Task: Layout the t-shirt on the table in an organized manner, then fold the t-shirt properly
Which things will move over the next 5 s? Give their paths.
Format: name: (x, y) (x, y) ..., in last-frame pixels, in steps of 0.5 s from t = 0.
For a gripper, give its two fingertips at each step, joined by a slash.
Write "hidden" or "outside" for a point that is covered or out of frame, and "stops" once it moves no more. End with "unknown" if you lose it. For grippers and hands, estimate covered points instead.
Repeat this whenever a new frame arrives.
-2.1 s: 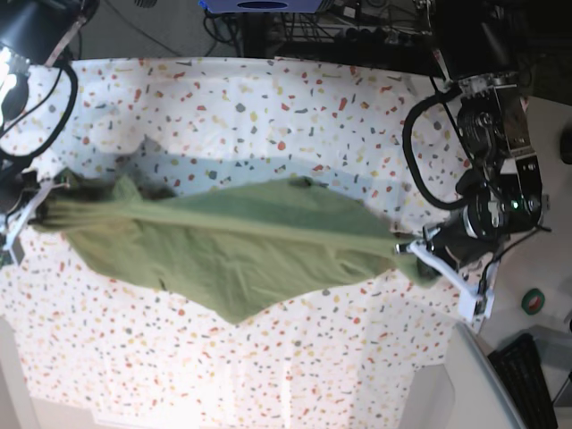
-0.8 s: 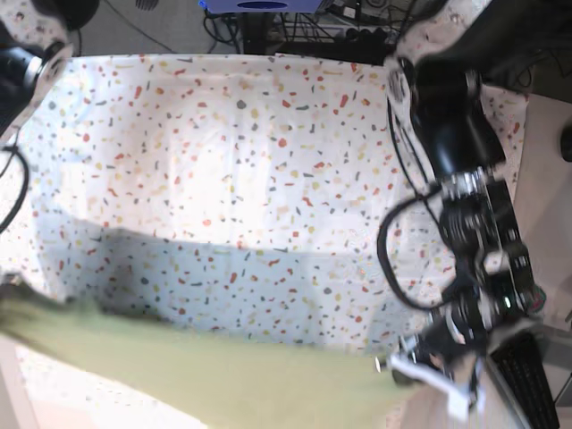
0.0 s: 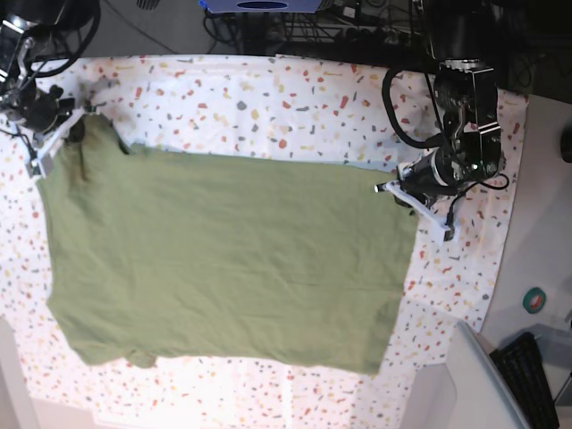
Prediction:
green t-shirt: (222, 254) (222, 238) (223, 232) (223, 231) (224, 226) (226, 216) (228, 206) (226, 217) (224, 232) (222, 237) (222, 239)
robot's left gripper: (399, 199)/(398, 199) (407, 172)/(406, 172) (411, 181)/(410, 181) (410, 175)/(409, 175) (409, 174)/(408, 174) (410, 173)/(409, 173) (427, 153)/(426, 153) (424, 184)/(423, 185) (418, 211)/(417, 211) (412, 219)/(411, 220) (413, 225)/(412, 226)
robot's right gripper: (78, 143)/(77, 143) (65, 130)/(64, 130) (50, 134)/(26, 127) (77, 124)/(55, 114) (73, 114)/(51, 103) (91, 123)/(72, 113) (66, 100)/(65, 100) (64, 133)/(63, 132) (68, 170)/(67, 169) (82, 198)/(81, 198) (79, 201)/(78, 201)

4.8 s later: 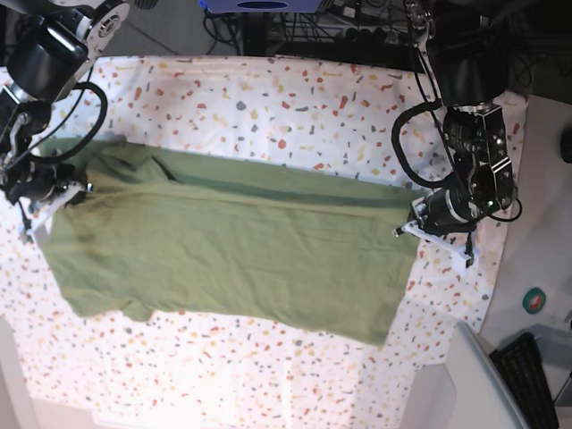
green t-shirt: (222, 239) (222, 239) (224, 239) (225, 240) (227, 240) (227, 240) (227, 240) (227, 240) (227, 240) (240, 222) (244, 197)
robot's left gripper: (415, 231)/(414, 231) (414, 233)/(413, 233) (434, 233)/(405, 247) (483, 198)/(460, 227) (465, 194)/(442, 220) (448, 188)/(426, 215) (427, 196)/(403, 220) (436, 199)/(414, 227) (419, 207)/(412, 216) (425, 180)/(424, 181) (436, 135)/(435, 136)
robot's right gripper: (79, 202)/(78, 202) (79, 201)/(79, 201) (75, 199)/(62, 193) (30, 179)/(17, 171) (52, 150)/(40, 132) (62, 156)/(54, 138) (55, 168)/(50, 149) (56, 168)/(50, 149) (56, 167)/(50, 149) (58, 144)/(57, 142) (50, 110)/(49, 109)

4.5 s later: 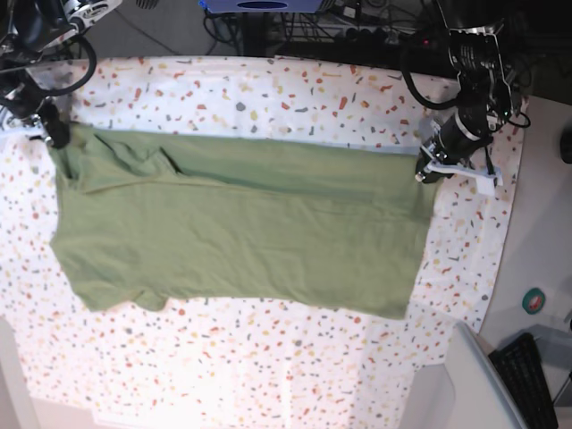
green t-shirt: (240, 222) (244, 197) (248, 172) (250, 162) (248, 162) (247, 162) (247, 162) (247, 162) (247, 161) (247, 160) (251, 159)
robot's left gripper: (425, 180)/(424, 181) (436, 135)/(435, 136) (445, 114)/(444, 115) (462, 109)/(440, 131) (524, 133)/(504, 160) (522, 176)/(506, 196) (467, 199)/(467, 199) (466, 201)/(462, 204) stops
robot's right gripper: (58, 144)/(57, 142) (50, 110)/(49, 109) (51, 107)/(50, 106) (64, 103)/(57, 91) (30, 118)/(20, 106) (9, 188)/outside (50, 237)/(31, 225) (64, 225)/(44, 215) (65, 217)/(65, 217) (72, 209)/(71, 209) (93, 167)/(92, 167)

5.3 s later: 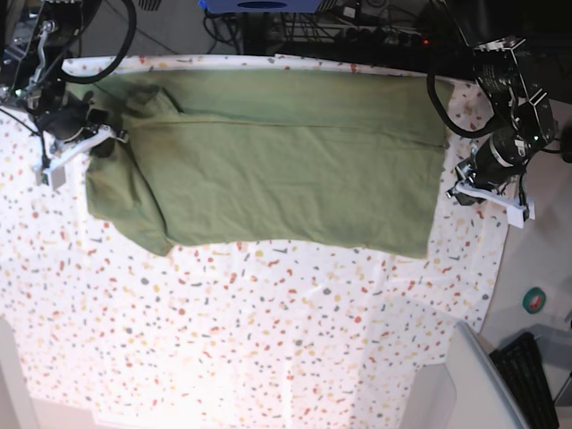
robot's left gripper: (465, 199)/(462, 201) (465, 199)/(462, 201) (472, 197)/(460, 205) (470, 195)/(458, 203) (467, 191)/(455, 199) (468, 191)/(456, 199) (477, 207)/(460, 217) (453, 260)/(414, 278) (443, 257)/(407, 276) (437, 255)/(410, 267) (413, 260)/(411, 260)
robot's right gripper: (103, 157)/(102, 157) (87, 202)/(72, 197) (70, 224)/(50, 213) (80, 208)/(60, 196) (88, 207)/(67, 198) (100, 208)/(87, 203) (93, 207)/(92, 206) (94, 207)/(93, 207) (94, 207)/(93, 207) (93, 208)/(93, 208) (92, 221)/(91, 221)

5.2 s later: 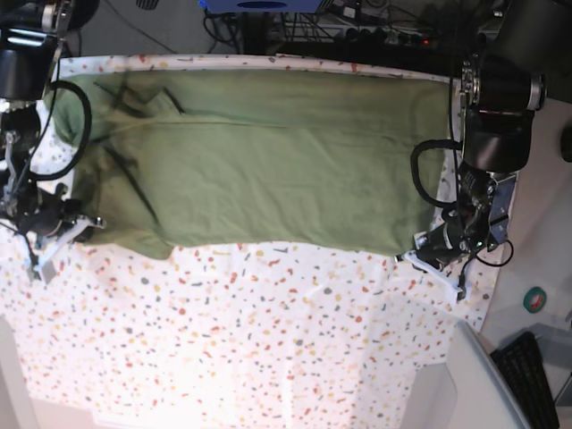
green t-shirt: (249, 160) (246, 163) (247, 164) (248, 165) (249, 166) (251, 163) (251, 156) (250, 144) (251, 137) stops
robot's left gripper: (417, 264)/(415, 265) (410, 269)/(409, 269) (415, 269)/(414, 269) (432, 261)/(431, 261) (426, 252)/(425, 252) (446, 235)/(444, 235) (444, 222)/(443, 222) (449, 211)/(448, 211) (451, 196)/(449, 196) (452, 182)/(451, 182) (455, 173)/(454, 172)
robot's right gripper: (85, 239)/(84, 239) (84, 263)/(83, 263) (94, 270)/(94, 270) (81, 272)/(80, 272) (84, 248)/(83, 248) (77, 237)/(76, 237) (82, 221)/(81, 222) (69, 210)/(68, 210) (58, 195)/(57, 195) (66, 182)/(65, 182) (68, 170)/(67, 170)

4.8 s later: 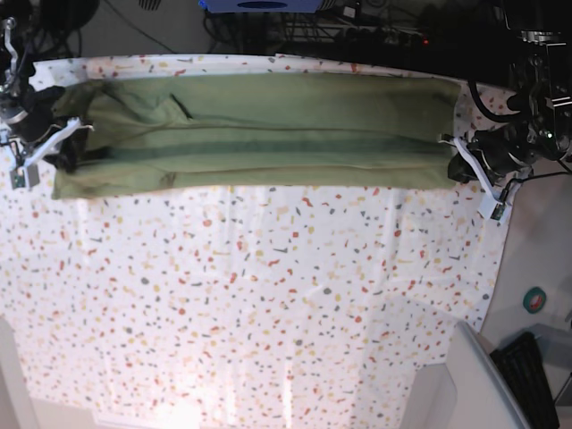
robot's left gripper: (453, 176)/(452, 176) (454, 170)/(453, 169) (438, 153)/(436, 152) (445, 155)/(437, 151) (489, 176)/(454, 161) (513, 161)/(513, 161) (512, 162)/(512, 162) (513, 158)/(513, 158) (512, 148)/(512, 148) (512, 158)/(512, 158) (512, 158)/(512, 158)
robot's right gripper: (67, 173)/(66, 173) (58, 174)/(57, 174) (59, 166)/(58, 166) (60, 163)/(49, 161) (36, 163)/(26, 159) (61, 202)/(61, 202) (64, 177)/(64, 177) (66, 167)/(65, 167) (69, 183)/(69, 183) (82, 171)/(82, 171) (89, 144)/(88, 144)

